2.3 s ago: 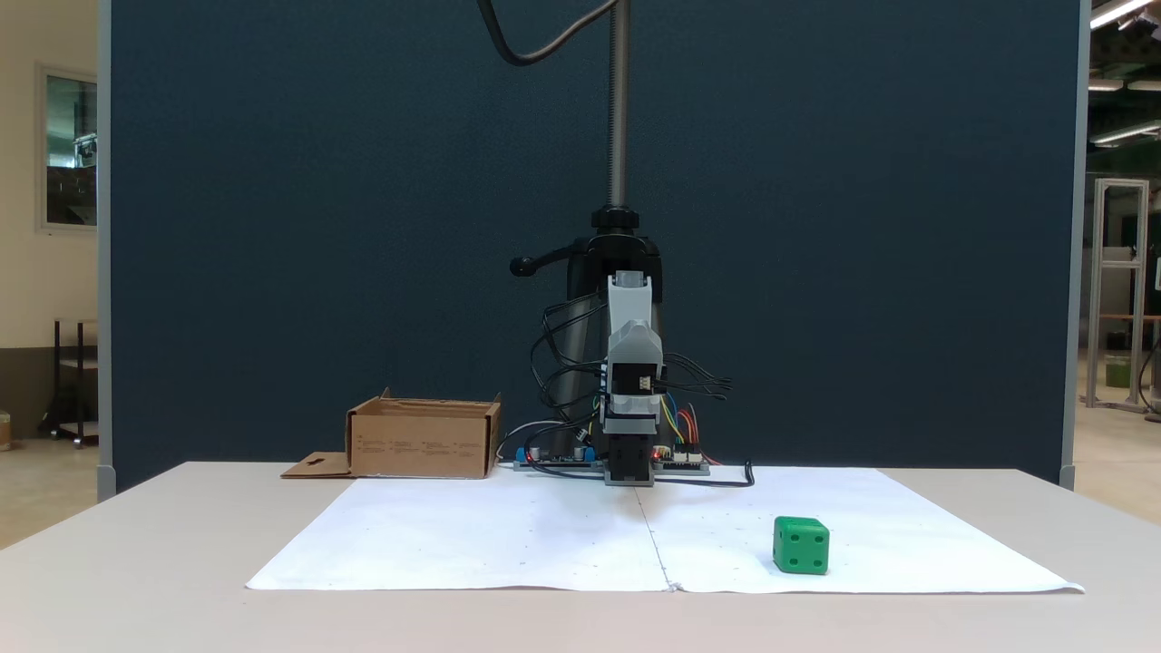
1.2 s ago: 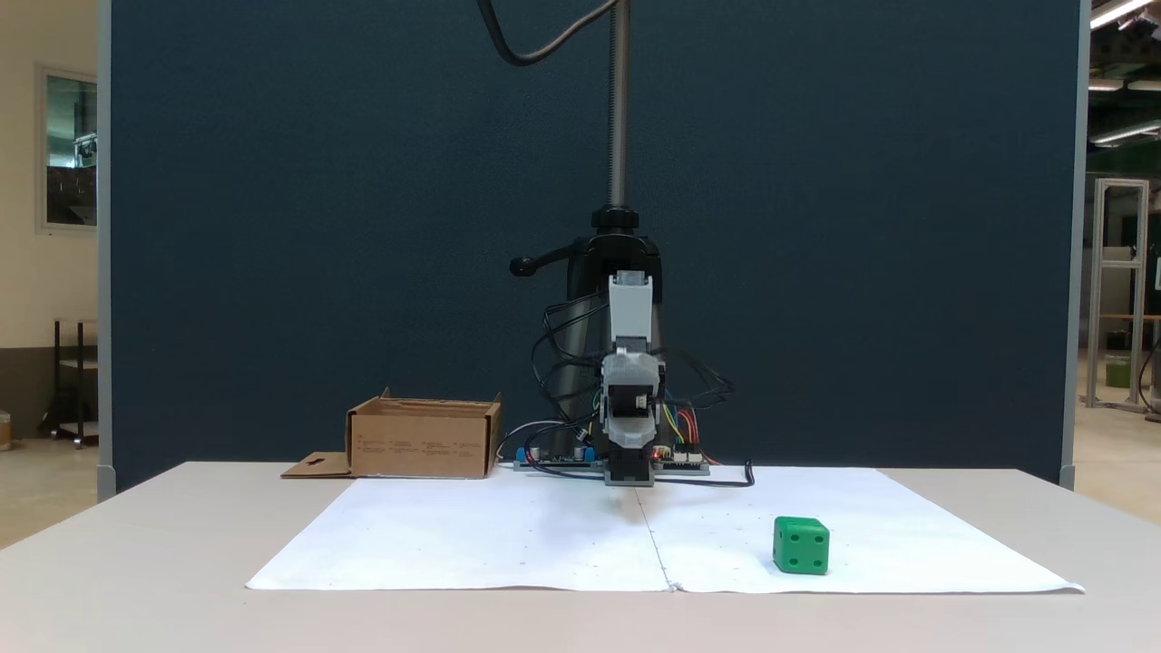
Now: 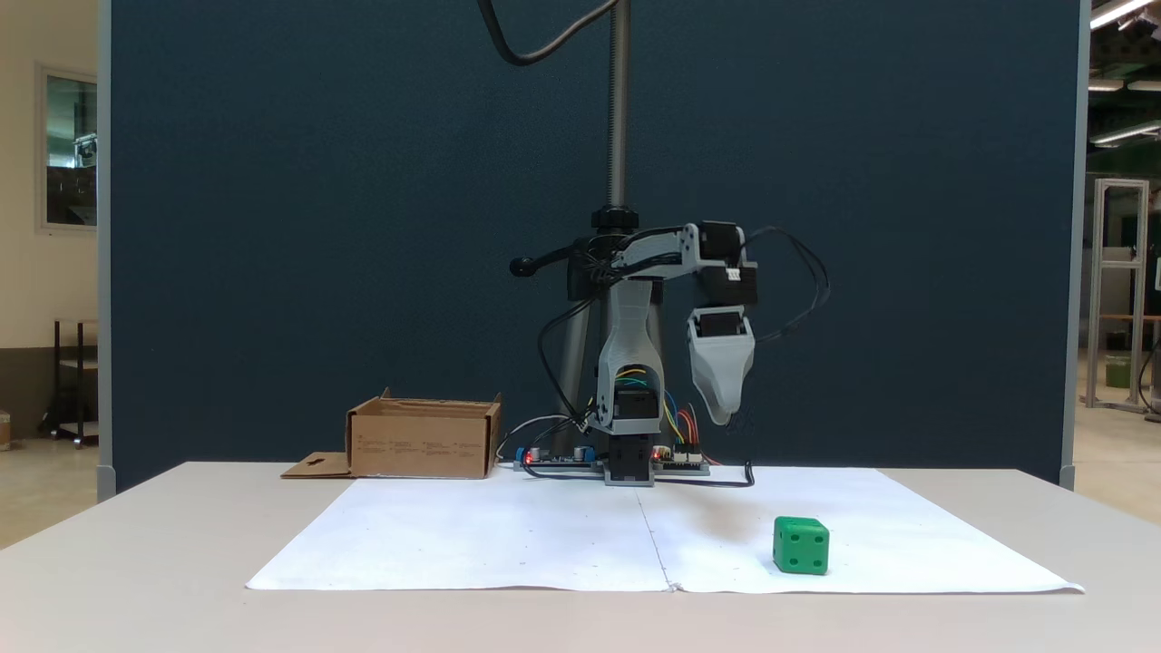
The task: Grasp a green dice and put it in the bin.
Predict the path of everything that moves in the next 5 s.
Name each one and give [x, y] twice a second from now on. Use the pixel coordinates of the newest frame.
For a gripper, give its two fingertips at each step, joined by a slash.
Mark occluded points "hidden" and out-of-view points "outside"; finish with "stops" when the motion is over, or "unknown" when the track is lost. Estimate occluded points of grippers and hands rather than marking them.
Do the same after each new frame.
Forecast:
green dice: [800, 546] [800, 546] [800, 546] [800, 546] [800, 546] [800, 546] [800, 546] [800, 546] [800, 546] [796, 545] [696, 479]
gripper: [818, 368]/[768, 400] [875, 408]/[815, 441] [926, 439]/[857, 468] [939, 475]/[867, 499] [926, 491]/[855, 514] [927, 510]/[855, 530] [930, 537]/[858, 554] [922, 553]/[865, 568] [920, 554]/[867, 568] [909, 556]/[865, 568] [773, 520]/[744, 525]

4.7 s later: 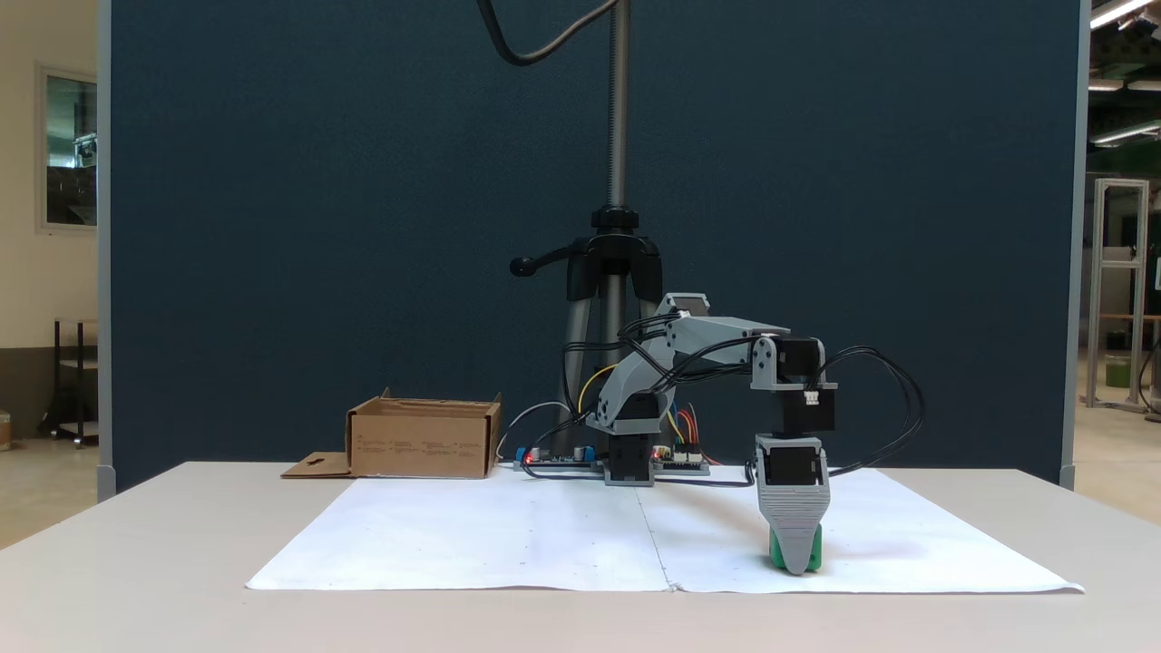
green dice: [795, 544] [629, 435] [472, 319] [459, 356] hidden hidden hidden hidden hidden hidden hidden
gripper: [894, 561]/[858, 571] [639, 436]/[622, 447] [391, 272]/[407, 295] [370, 312]/[386, 328] [381, 376]/[405, 394] [334, 312]/[361, 346] [385, 142]/[389, 206] [618, 235]/[614, 302] [632, 389]/[629, 443] [651, 353]/[648, 412] [647, 297]/[648, 353]

